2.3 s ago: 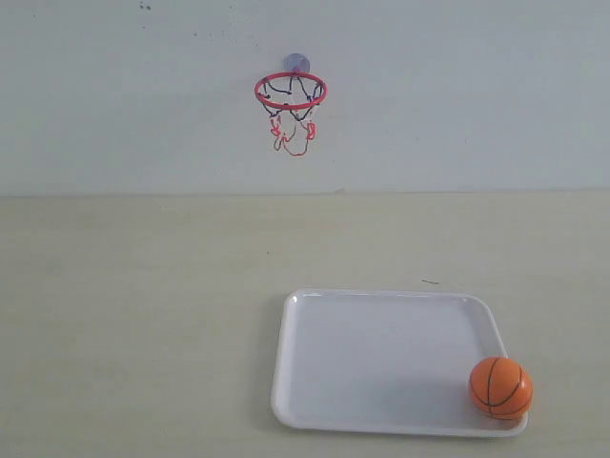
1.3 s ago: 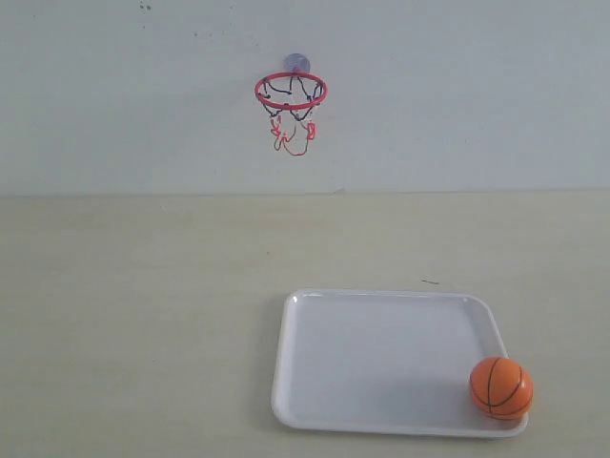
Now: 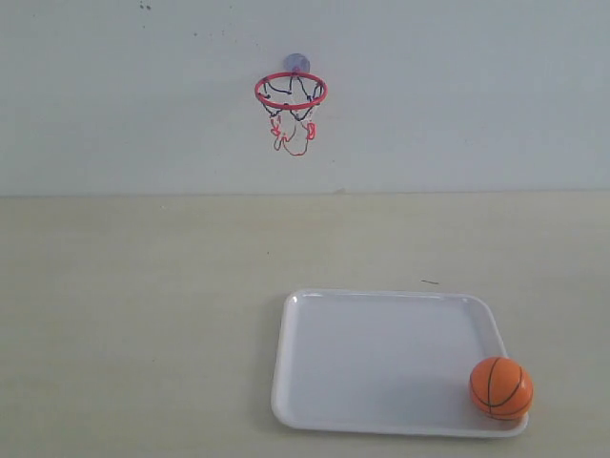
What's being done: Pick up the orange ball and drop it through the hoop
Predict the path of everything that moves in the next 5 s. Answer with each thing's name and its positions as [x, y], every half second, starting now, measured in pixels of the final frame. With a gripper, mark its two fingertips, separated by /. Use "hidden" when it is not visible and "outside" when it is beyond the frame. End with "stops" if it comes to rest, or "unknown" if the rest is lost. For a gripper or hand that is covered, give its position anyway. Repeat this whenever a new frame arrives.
small orange basketball: [500, 387] [500, 387] [500, 387] [500, 387] [500, 387] [497, 388] [493, 389] [487, 373] [461, 299] [417, 172] [373, 89]
robot's right gripper: outside [586, 276]/[586, 276] [573, 311]/[575, 310] [514, 351]/[592, 351] [480, 382]/[554, 392] [471, 363]/[527, 375] [479, 364]/[517, 373] [479, 347]/[516, 353] [437, 301]/[466, 303] [394, 156]/[418, 158] [374, 74]/[395, 73]

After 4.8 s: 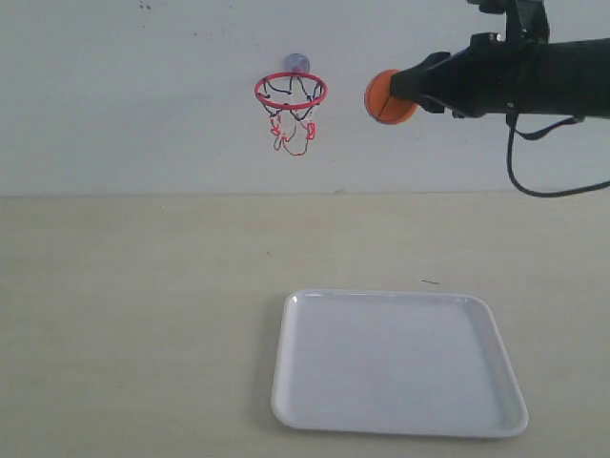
small orange basketball: [391, 96] [350, 77] [305, 86] [180, 219] [101, 312] [57, 411] hidden hidden hidden hidden hidden
robot's right gripper: [392, 82]/[415, 81] [351, 69]/[369, 68] [329, 48]/[331, 48] [316, 45]/[316, 45] [364, 112]/[364, 112] [433, 193]/[433, 193] [444, 267]/[444, 267] [464, 279]/[464, 279] [484, 246]/[484, 246] outside outside

